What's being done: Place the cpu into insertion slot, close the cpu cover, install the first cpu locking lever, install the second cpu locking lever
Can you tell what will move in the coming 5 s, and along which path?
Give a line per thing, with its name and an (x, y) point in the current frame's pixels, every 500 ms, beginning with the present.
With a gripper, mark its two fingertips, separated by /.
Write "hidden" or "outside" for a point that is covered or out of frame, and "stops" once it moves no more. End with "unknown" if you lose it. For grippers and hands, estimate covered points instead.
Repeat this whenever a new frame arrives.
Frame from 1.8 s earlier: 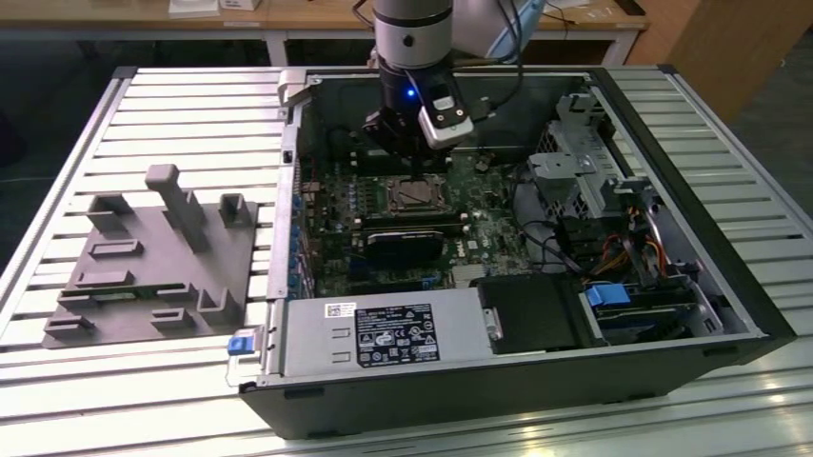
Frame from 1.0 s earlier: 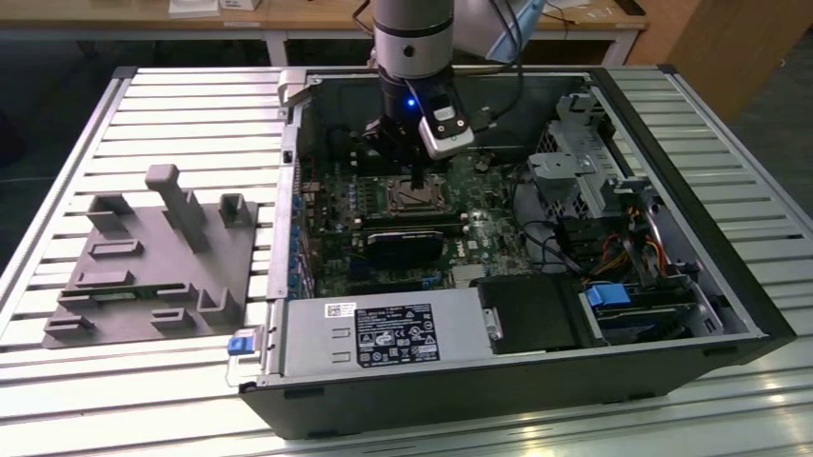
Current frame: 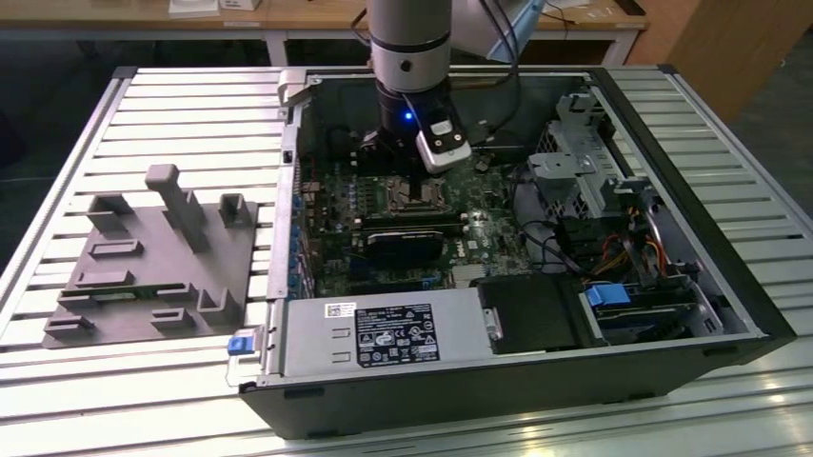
gripper: (417, 202)/(417, 202) (417, 206)/(416, 206) (415, 210)/(415, 210) (413, 212)/(412, 212) (410, 211)/(410, 211) (409, 215)/(408, 215) (407, 217)/(407, 217) (405, 217)/(405, 217) (402, 219)/(402, 219) (397, 218)/(397, 218) (394, 218)/(394, 218)

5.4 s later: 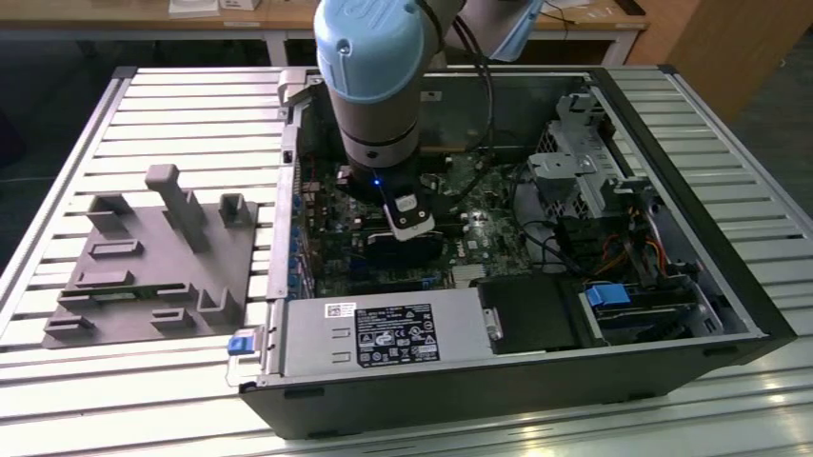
gripper: (392, 218)/(392, 218) (390, 217)/(390, 217) (388, 217)/(388, 217) (387, 218)/(387, 218) (387, 217)/(387, 217) (387, 214)/(387, 214) (387, 209)/(387, 209) (387, 204)/(387, 204) (387, 200)/(387, 200) (391, 200)/(391, 200) (398, 201)/(398, 201)

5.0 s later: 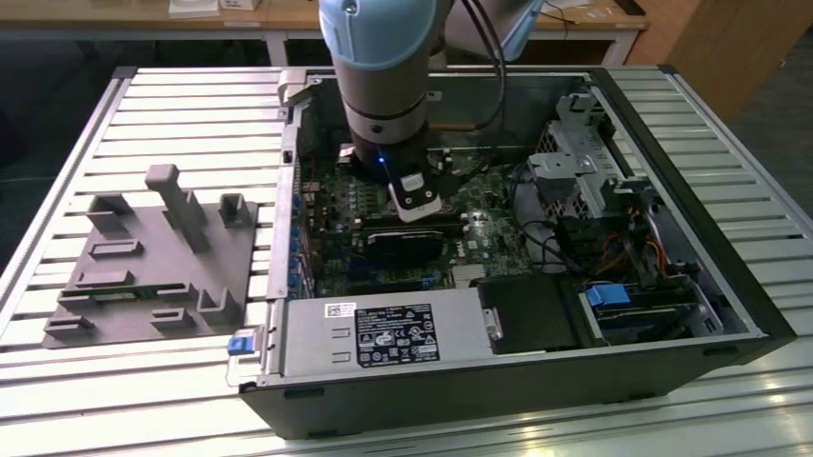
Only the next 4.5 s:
gripper: (398, 201)/(398, 201) (405, 201)/(405, 201) (413, 202)/(413, 202) (420, 202)/(420, 201) (423, 198)/(423, 198) (425, 198)/(425, 198) (425, 200)/(425, 199) (424, 196)/(424, 196) stops

